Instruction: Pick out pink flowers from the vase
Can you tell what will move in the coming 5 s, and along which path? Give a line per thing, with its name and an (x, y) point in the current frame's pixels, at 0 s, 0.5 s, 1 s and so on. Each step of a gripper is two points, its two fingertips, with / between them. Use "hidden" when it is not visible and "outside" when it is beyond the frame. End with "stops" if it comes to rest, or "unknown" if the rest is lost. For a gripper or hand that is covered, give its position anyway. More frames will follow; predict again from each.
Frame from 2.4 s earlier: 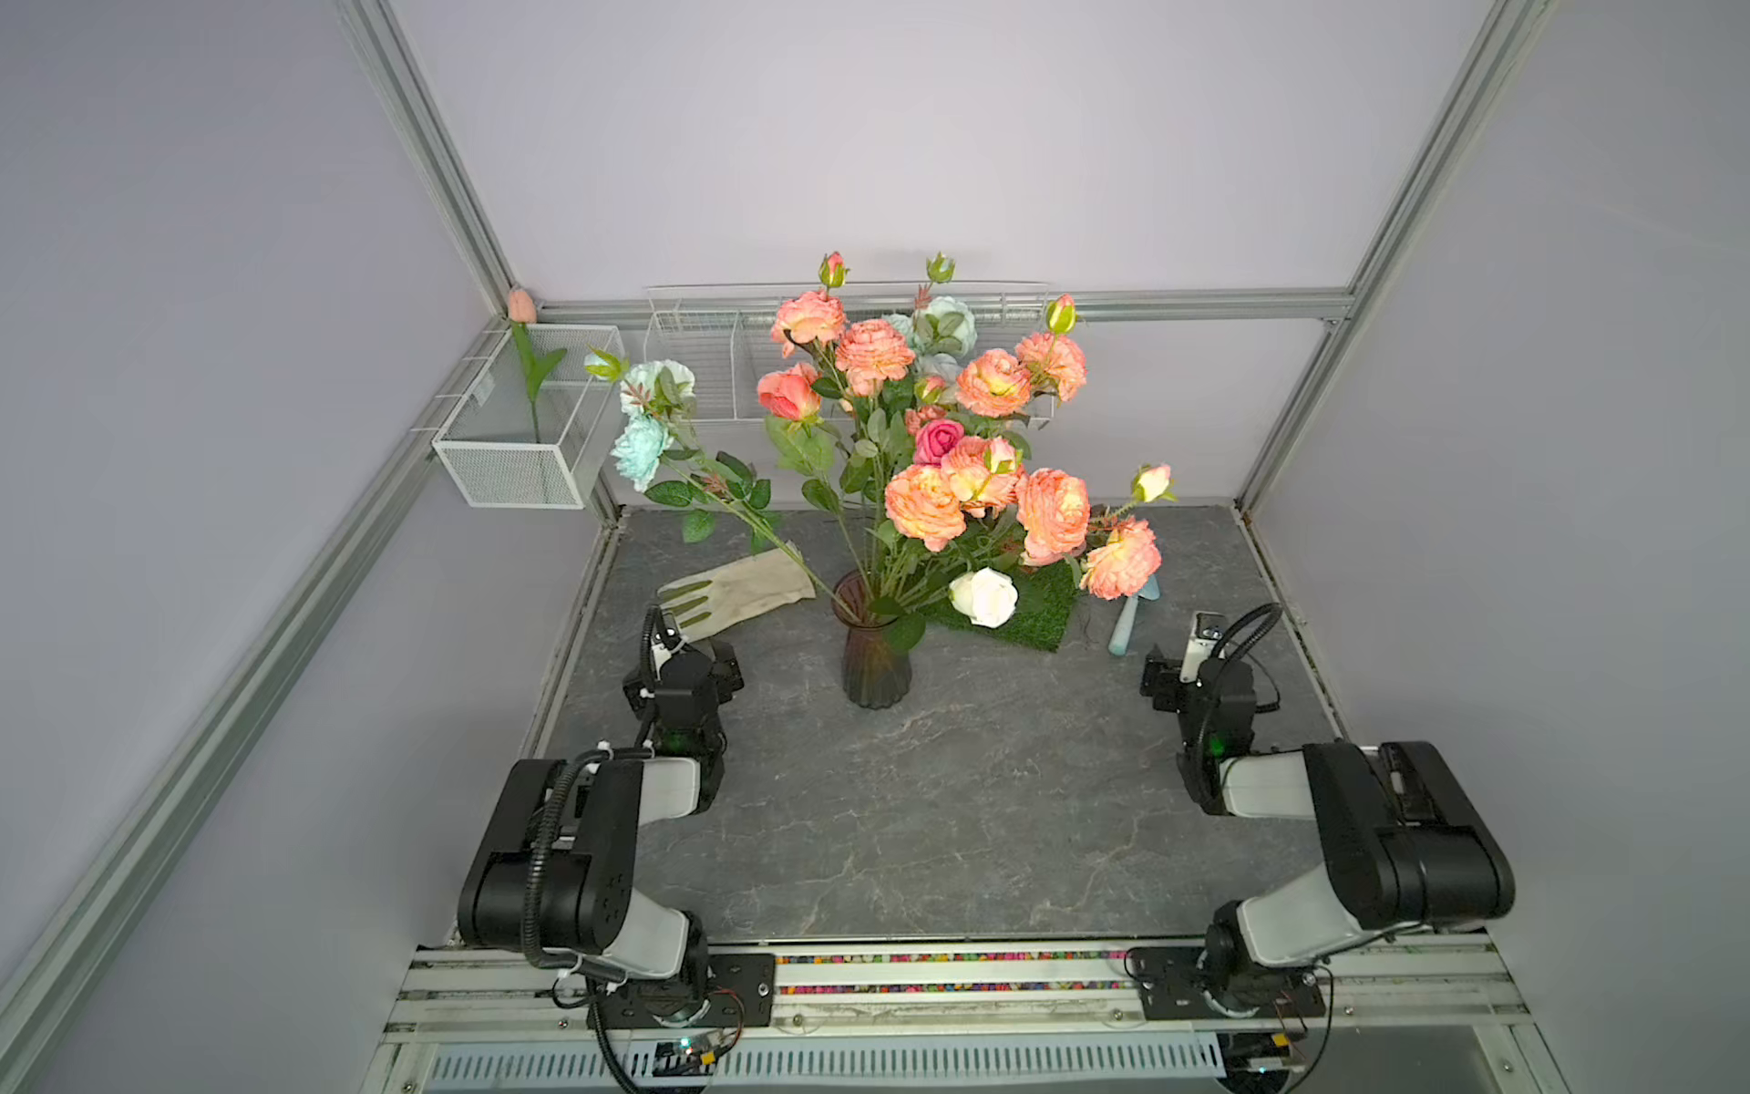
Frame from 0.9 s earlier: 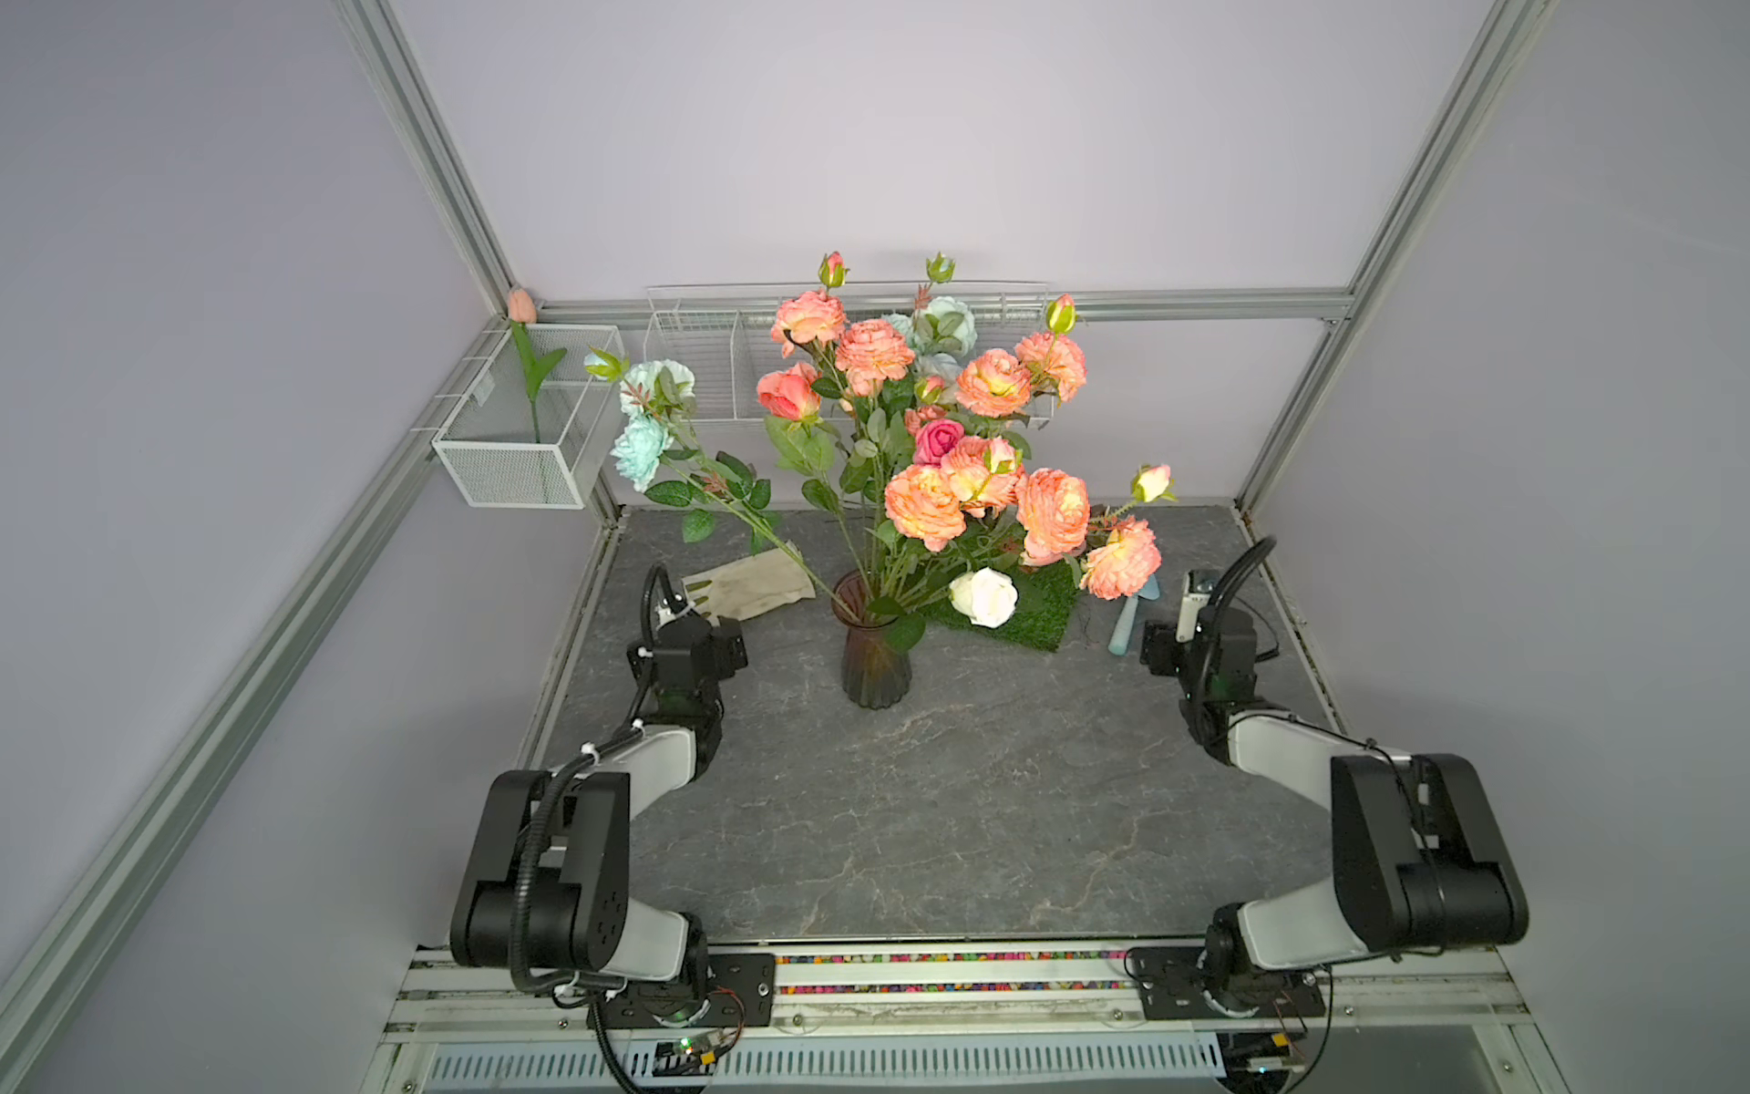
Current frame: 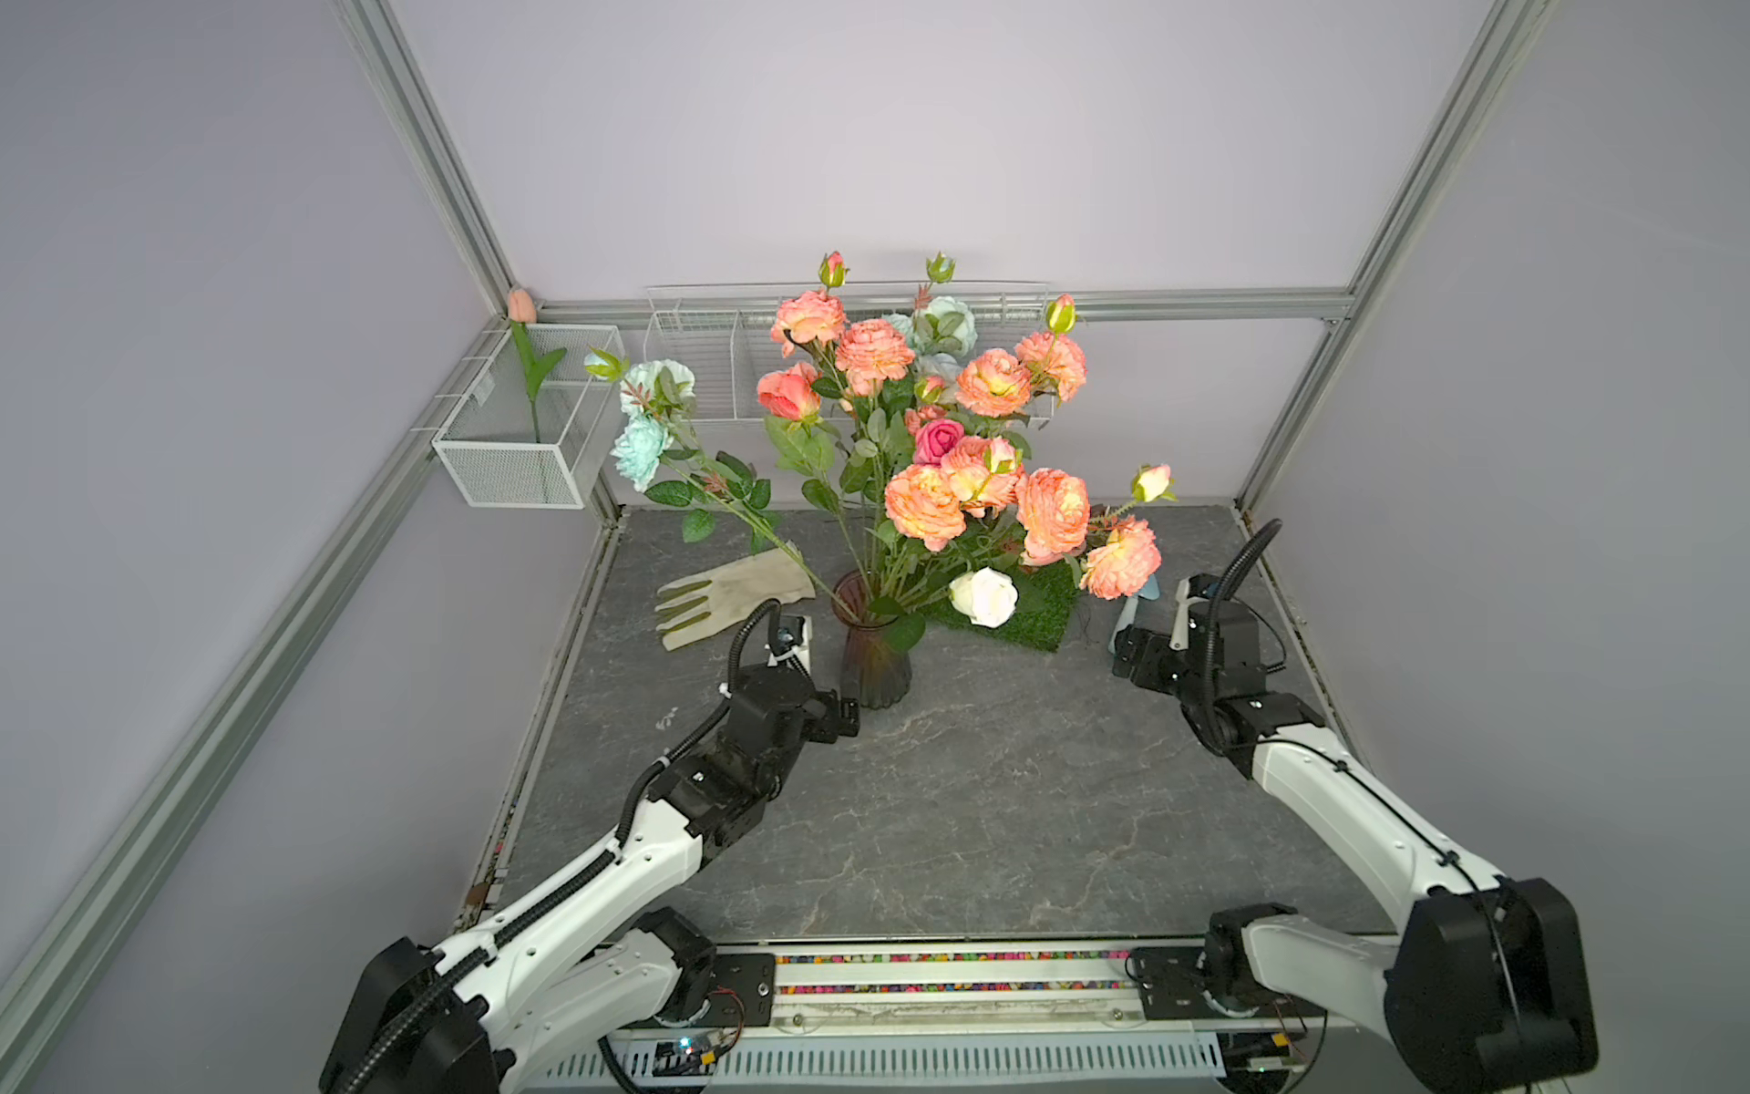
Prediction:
small pale pink rose: hidden hidden hidden hidden (1012, 555) (977, 551) (988, 550) (990, 553) (993, 554) (995, 555) (1023, 553)
large peach-pink flower stem: (1047, 542) (1047, 542) (1047, 540) (1045, 537) (1038, 534) (1017, 498) (1027, 507) stops
coral-pink flower stem: (941, 514) (941, 514) (940, 512) (938, 507) (936, 499) (915, 480) (923, 486) stops
robot's left gripper: (779, 662)/(851, 668) (836, 623)/(905, 642) (836, 607)/(901, 614) (847, 606)/(900, 610) (852, 606)/(895, 610) (848, 605)/(891, 604) (856, 609)/(899, 610) stops
robot's right gripper: (1117, 637)/(1177, 652) (1112, 642)/(1173, 657) (1108, 651)/(1170, 665) (1090, 656)/(1150, 665) (1059, 669)/(1117, 668) (983, 729)/(1027, 700) (985, 624)/(1016, 613) (999, 591)/(1030, 576) (1011, 540)/(1047, 526) (996, 502)/(1030, 490) (1033, 502)/(1051, 499)

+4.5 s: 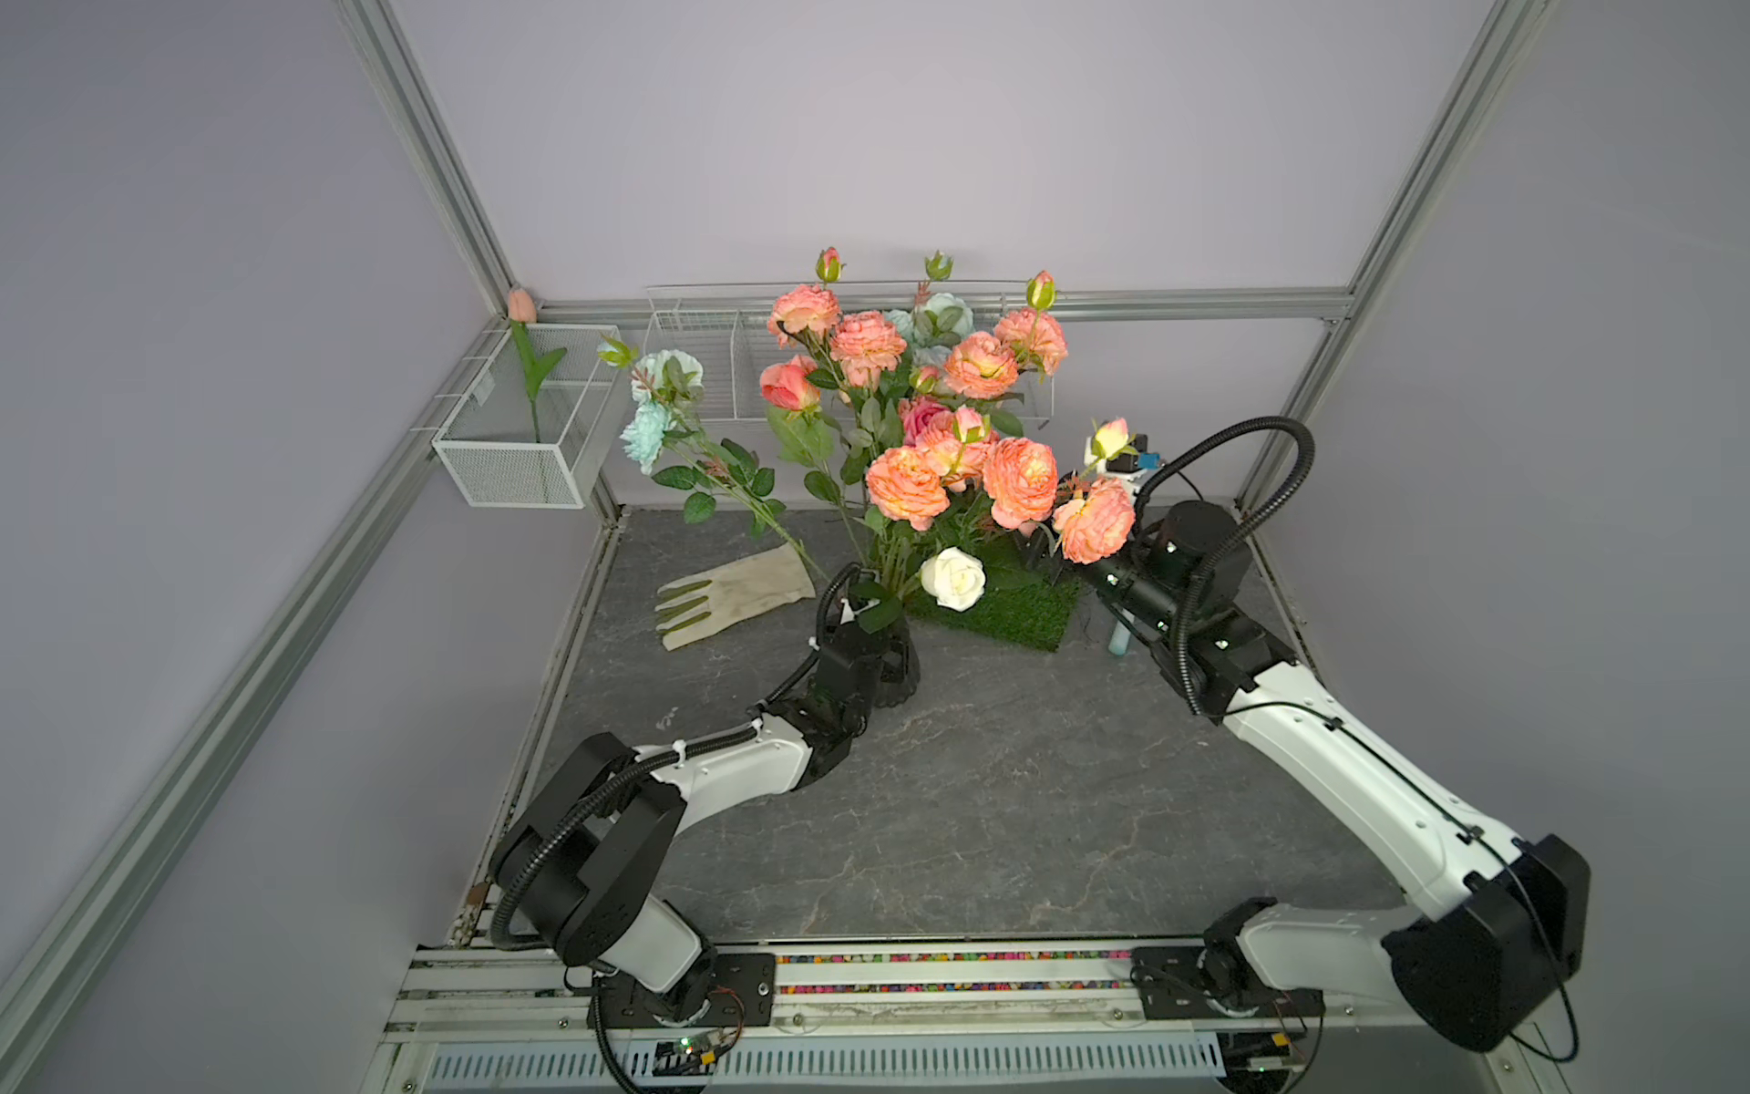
small pale pink rose: (995, 555) (1025, 552) (1105, 550) (1133, 627) (1145, 708) stops
robot's right gripper: (995, 500)/(1028, 489) (1041, 501)/(1059, 498) (1178, 501)/(1197, 507) (1200, 609)/(1218, 623) (1218, 697)/(1238, 717) (1237, 684)/(1266, 712) (1211, 629)/(1271, 673) (1056, 583)/(1097, 582) (1044, 521)/(1089, 498) (1024, 500)/(1066, 485) (1054, 602)/(1095, 592)

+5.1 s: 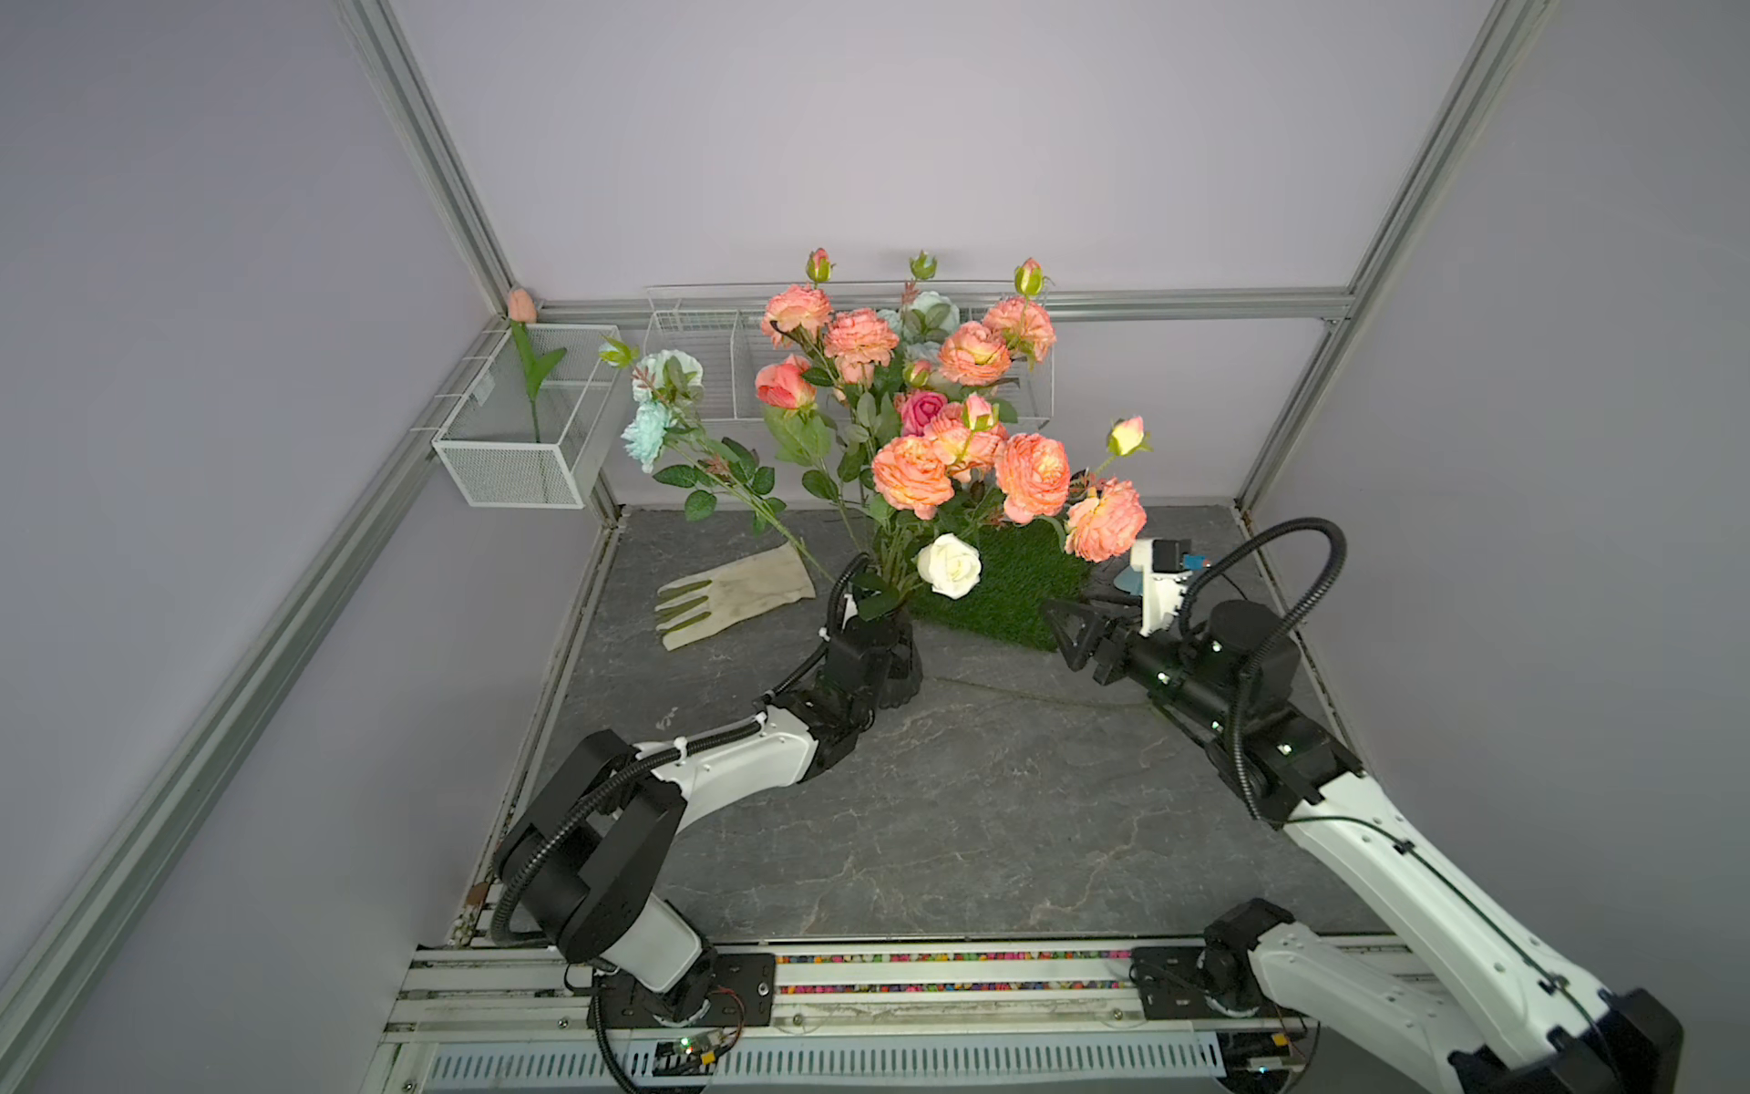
large peach-pink flower stem: (1034, 511) (1008, 496) (1019, 518) (1022, 505) (1023, 496) (1052, 481) (1163, 492) (1318, 497) (1359, 468) (1459, 438) (1522, 475)
coral-pink flower stem: (930, 479) (919, 472) (928, 480) (927, 476) (928, 475) (932, 476) (941, 480) (929, 447) (925, 428) (913, 420) (911, 417)
deep pink rose: (913, 473) (911, 473) (913, 473) (913, 473) (912, 473) (910, 471) (911, 469) (878, 454) stops
robot's right gripper: (1041, 603)/(1076, 596) (949, 535)/(968, 531) (945, 556)/(970, 551) (934, 597)/(958, 587) (915, 555)/(938, 547) (937, 544)/(943, 542) (1027, 532)/(1030, 532) (1180, 530)/(1182, 532) (1179, 494)/(1181, 495) (1253, 418)/(1254, 419) (1291, 482)/(1294, 482)

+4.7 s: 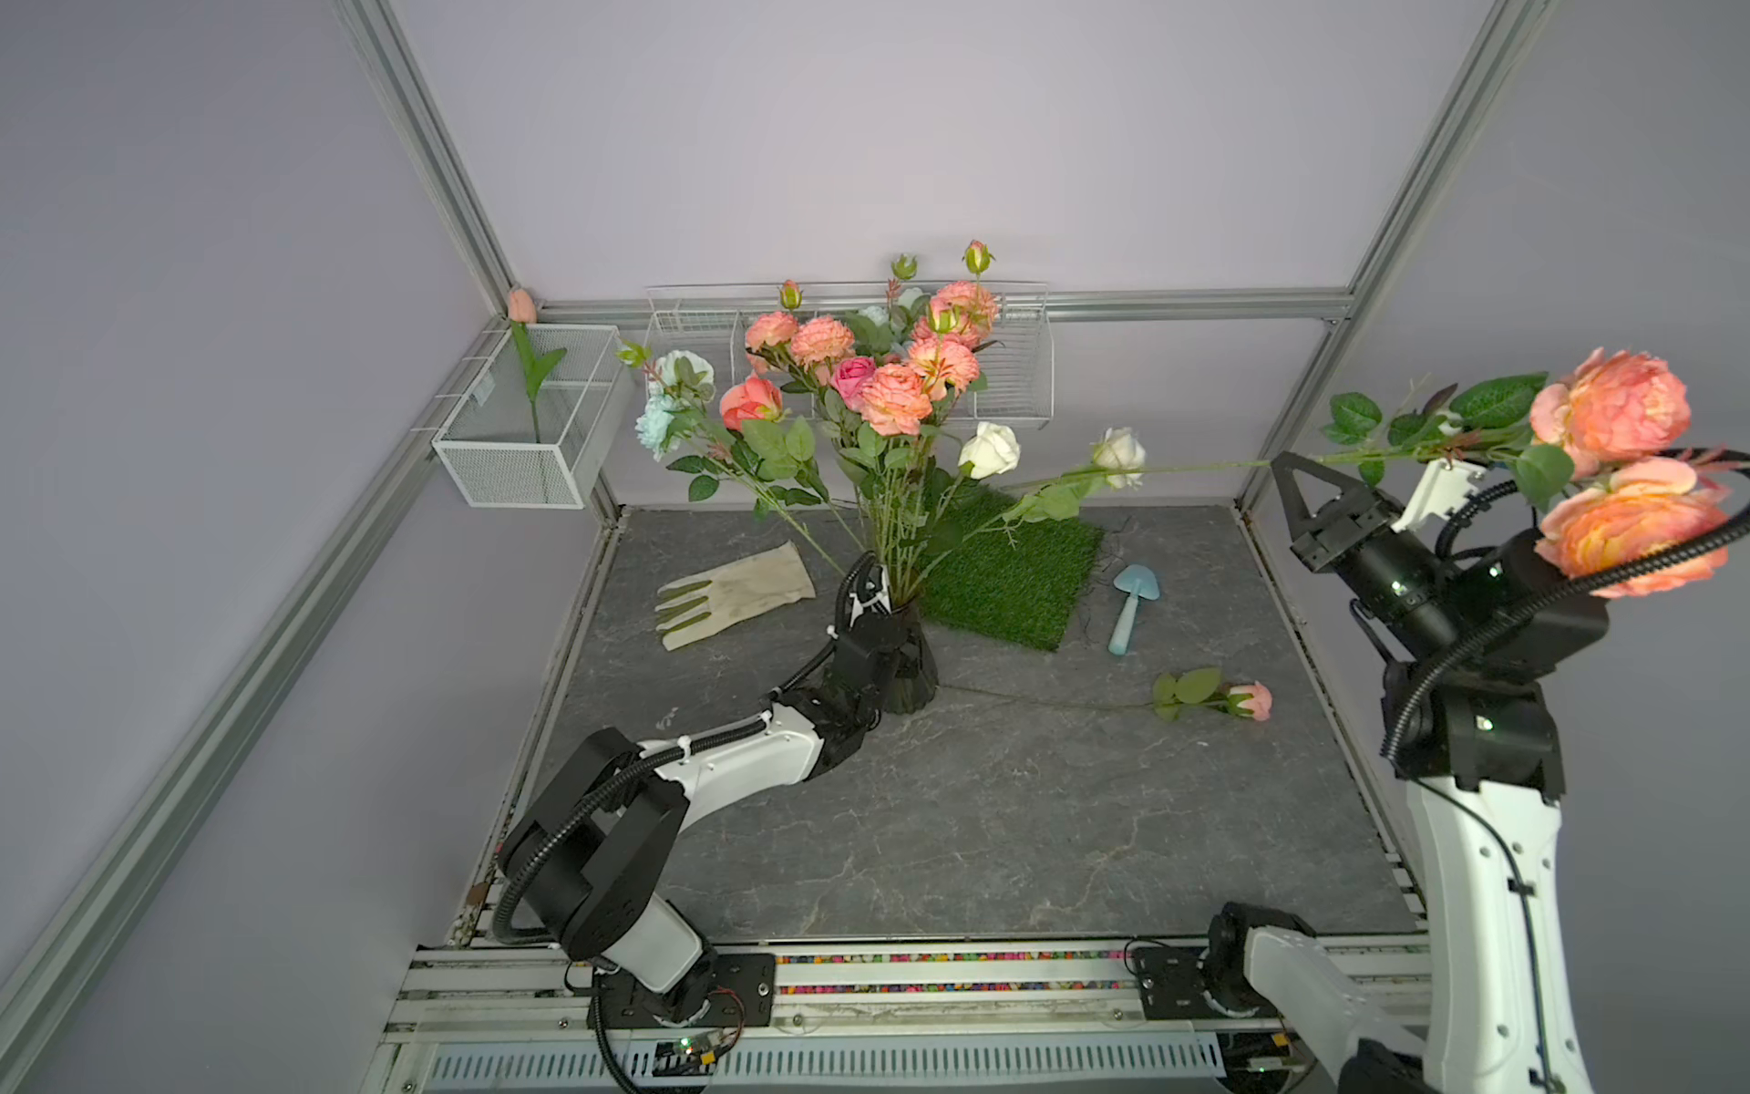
large peach-pink flower stem: (1509, 459) (1534, 488) (1551, 519) (1458, 565) (1298, 602) (1192, 608) (1126, 622) (1052, 662) stops
coral-pink flower stem: (911, 418) (911, 415) (912, 411) (920, 406) (925, 406) (929, 409) (937, 415) (950, 426) (953, 436) (935, 429) (925, 420)
robot's right gripper: (1278, 456)/(1280, 457) (1287, 486)/(1290, 486) (1300, 466)/(1303, 464) (1233, 596)/(1235, 595) (1156, 642)/(1158, 644) (1121, 645)/(1129, 663) (1111, 618)/(1141, 643) (1037, 621)/(1064, 617) (925, 529)/(950, 524) (896, 523)/(914, 521) (884, 515)/(900, 513)

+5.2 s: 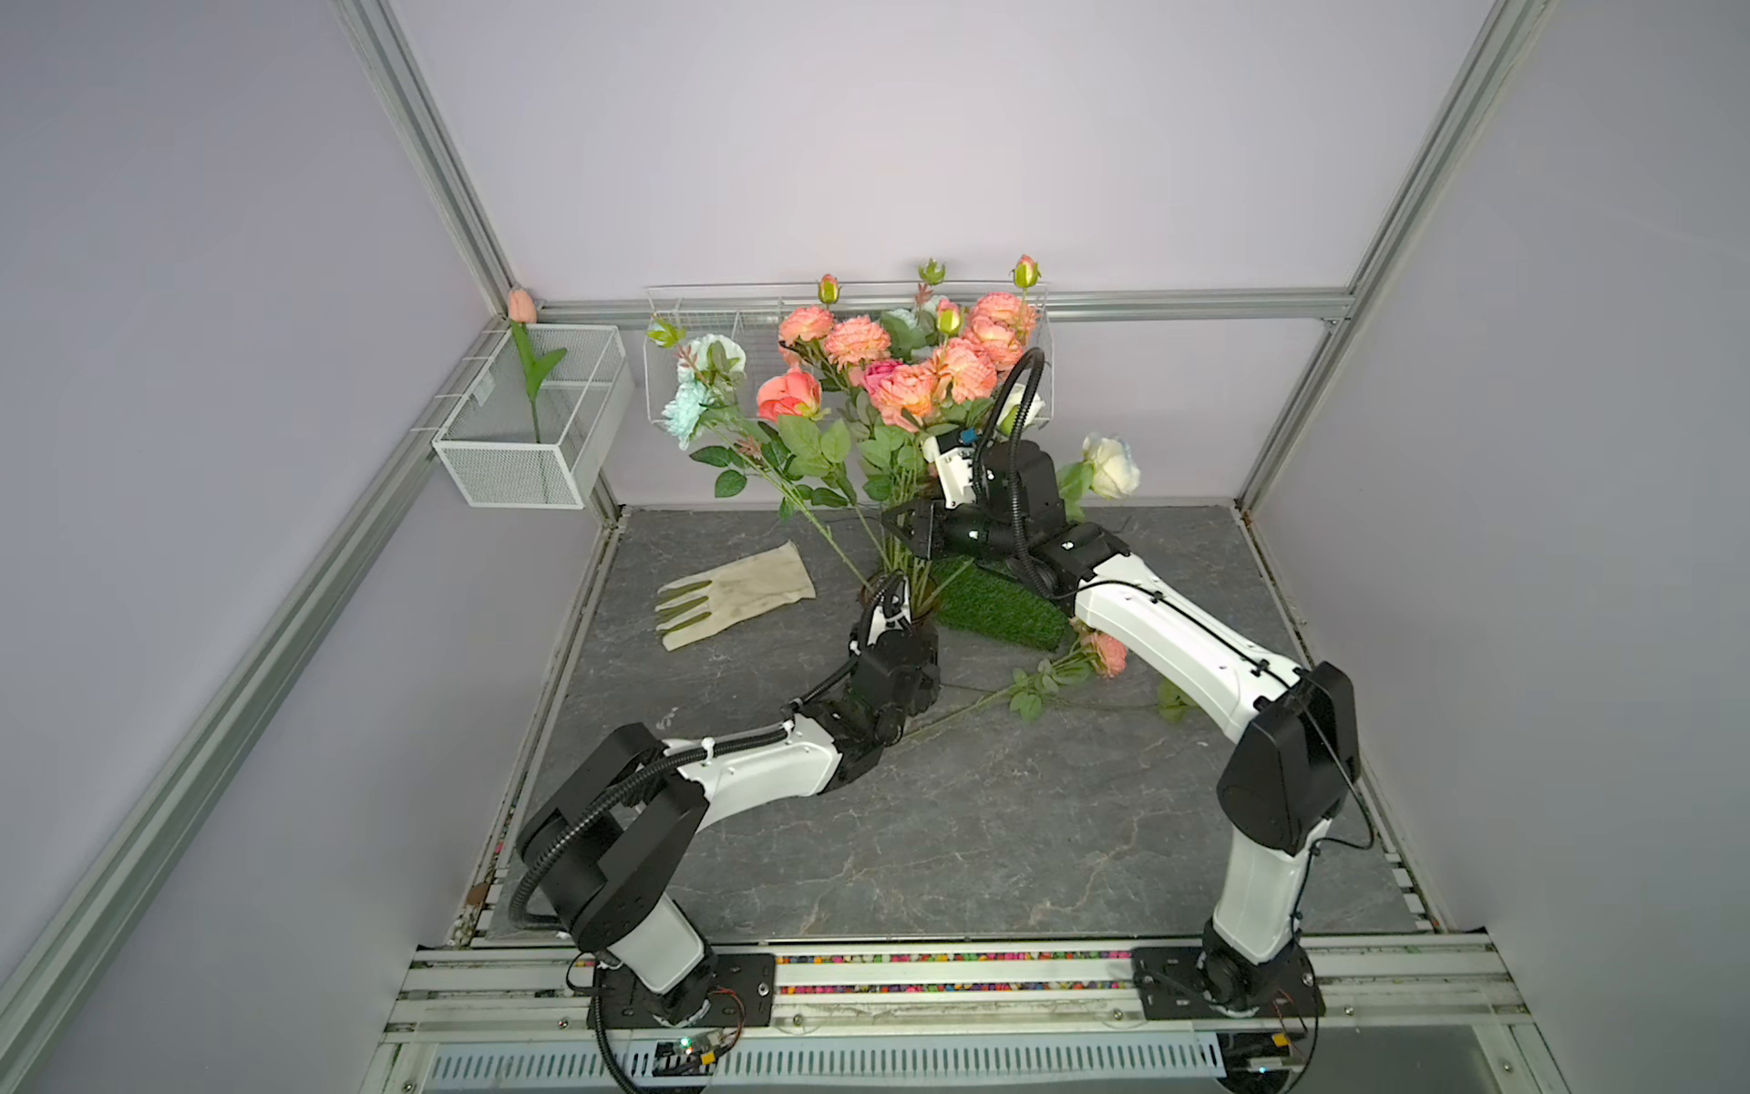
coral-pink flower stem: (924, 418) (1105, 410) (1286, 402) (1345, 446) (1220, 571) (1195, 609) (1195, 625) (1172, 654) (1176, 689) stops
robot's right gripper: (882, 517)/(891, 516) (910, 520)/(916, 518) (972, 501)/(976, 499) (1274, 501)/(1279, 503) (1129, 629)/(1132, 634) (1099, 635)/(1108, 664) (1104, 605)/(1125, 634) (1097, 622)/(1127, 644) (1041, 647)/(1074, 650) (1037, 660)/(1071, 660) (1038, 665)/(1072, 665)

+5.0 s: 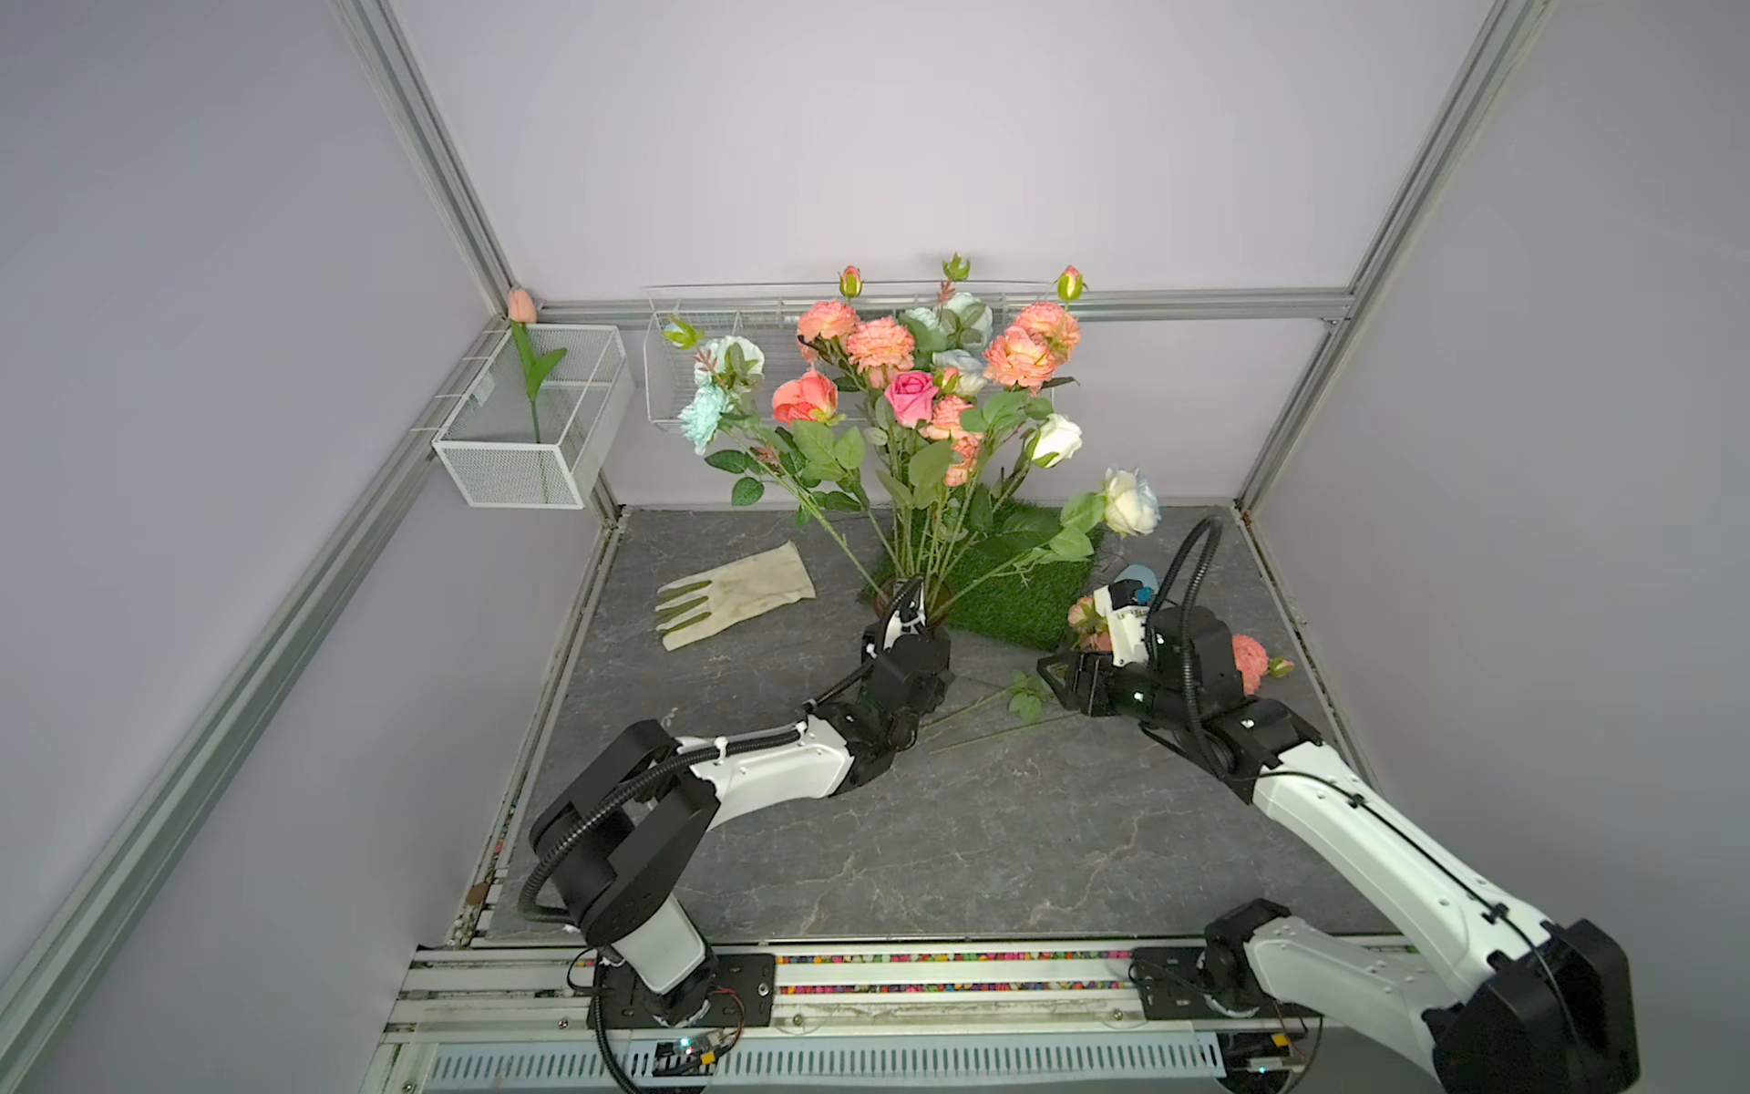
deep pink rose: (913, 462) (902, 465) (914, 460) (918, 462) (919, 462) (923, 462) (931, 465) (932, 467) (935, 468) (931, 466) (960, 467)
robot's right gripper: (1038, 665)/(1072, 665) (1042, 699)/(1077, 701) (1053, 710)/(1089, 711) (1057, 724)/(1094, 723) (1054, 735)/(1092, 731) (1036, 743)/(1074, 729) (968, 760)/(1002, 721) (986, 636)/(1012, 615) (946, 564)/(962, 553) (914, 528)/(929, 523) (927, 523)/(930, 522)

